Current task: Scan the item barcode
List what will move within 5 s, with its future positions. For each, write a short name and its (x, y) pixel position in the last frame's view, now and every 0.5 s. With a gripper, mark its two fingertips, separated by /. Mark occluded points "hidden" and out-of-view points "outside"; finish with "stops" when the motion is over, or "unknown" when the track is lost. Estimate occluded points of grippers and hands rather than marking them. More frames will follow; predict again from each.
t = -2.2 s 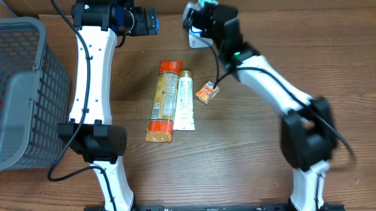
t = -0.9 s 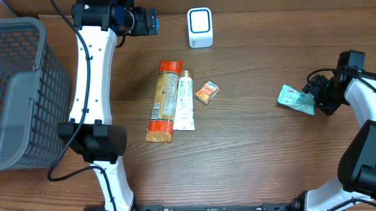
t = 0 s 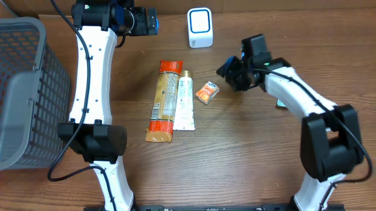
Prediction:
small orange packet: (207, 93) (204, 94) (217, 82) (230, 70) (242, 58) (244, 42) (227, 6) hidden hidden hidden hidden
robot's right gripper: (218, 72)/(227, 79) (208, 90)/(215, 96) (209, 94)/(213, 96) (212, 89)/(212, 89) (251, 55)/(251, 55) (252, 44)/(252, 44) outside (216, 11)/(216, 11) (208, 16)/(208, 16) stops

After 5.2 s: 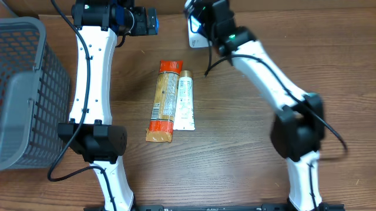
small orange packet: hidden (277, 46) (267, 94) (269, 99) (269, 101) (269, 101) hidden hidden hidden (269, 101) (269, 101)
white tube with gold cap: (184, 101) (184, 101) (184, 101) (184, 101) (184, 101) (184, 101) (184, 101) (193, 90) (209, 70) (221, 49) (221, 23)
robot's right gripper: (212, 12)/(212, 12) (284, 45)/(284, 45) (271, 90)/(274, 91) (277, 97)/(301, 102) (234, 50)/(253, 55) (190, 82)/(203, 85) (185, 100)/(195, 103) (186, 102)/(186, 102) (212, 72)/(212, 72) (226, 61)/(226, 61) (238, 26)/(238, 26)

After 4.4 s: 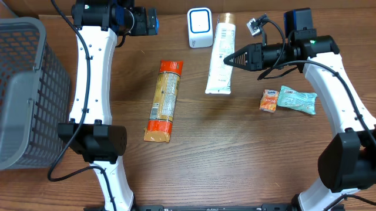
white tube with gold cap: (222, 55) (221, 28) (221, 7) (220, 10) (220, 12) (225, 17) (235, 24) (266, 61) (292, 101) (291, 111) (291, 112)
robot's right gripper: (226, 61)/(226, 61) (239, 43)/(239, 43) (217, 4)/(217, 4) (217, 9)/(217, 9) (220, 20)/(220, 20) (226, 21)/(226, 21) (228, 23)/(228, 23) (294, 59)/(294, 59) (291, 102)/(295, 103) (287, 81)/(308, 87) (230, 42)/(248, 49)

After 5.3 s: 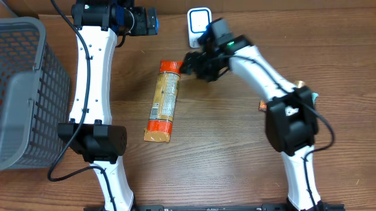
spaghetti pack with red ends: (164, 101) (163, 101) (173, 101) (192, 90) (184, 89) (183, 88) (188, 82) (200, 69) (232, 38) (236, 30) hidden
robot's right gripper: (179, 72)/(196, 76) (165, 99)/(175, 100) (182, 98)/(183, 98) (192, 88)/(205, 92) (187, 97)/(193, 101) (185, 90)/(192, 95) (189, 95)/(190, 96) (204, 66)/(204, 66) (235, 40)/(236, 41) (231, 18)/(232, 18) (220, 9)/(220, 9)

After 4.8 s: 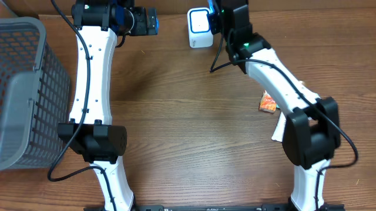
spaghetti pack with red ends: hidden (209, 3) (200, 4) (210, 6) (220, 9) (287, 64) (277, 98) stops
robot's right gripper: (219, 3)/(219, 2) (213, 8)/(213, 8) (205, 10)/(205, 10) (207, 8)/(208, 8) (232, 24)/(232, 24) (284, 75)/(284, 75) (277, 93)/(293, 97) (295, 42)/(328, 54) (324, 33)/(364, 48) (330, 46)/(370, 57) (306, 104)/(339, 109)

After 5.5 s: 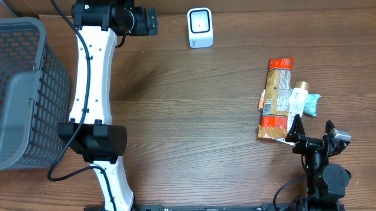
robot's left gripper: (124, 28)/(154, 24) (124, 28)/(154, 24) (124, 28)/(154, 24) (121, 28)/(152, 26) (100, 73)/(133, 73) (106, 107)/(139, 110) (111, 125)/(142, 128) stops

